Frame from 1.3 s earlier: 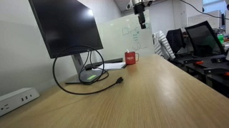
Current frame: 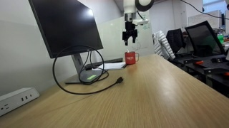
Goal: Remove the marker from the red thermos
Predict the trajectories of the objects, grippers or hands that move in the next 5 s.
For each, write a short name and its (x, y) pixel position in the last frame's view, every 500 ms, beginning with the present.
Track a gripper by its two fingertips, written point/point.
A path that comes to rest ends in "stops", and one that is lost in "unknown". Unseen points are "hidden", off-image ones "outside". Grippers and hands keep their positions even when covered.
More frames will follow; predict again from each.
white marker with red cap: (130, 57) (130, 57) (130, 57) (130, 57) (130, 55) (129, 51) (128, 46) (128, 42) (131, 45) (137, 51) (144, 58)
black robot gripper: (126, 45)/(134, 43) (126, 48)/(133, 46) (126, 51)/(132, 48) (126, 52)/(131, 50) (127, 51)/(130, 50) (126, 47)/(129, 46) (125, 43)/(128, 42) (126, 40)/(128, 39) (127, 42)/(130, 41) (131, 50)/(133, 48) (138, 59)/(140, 57)

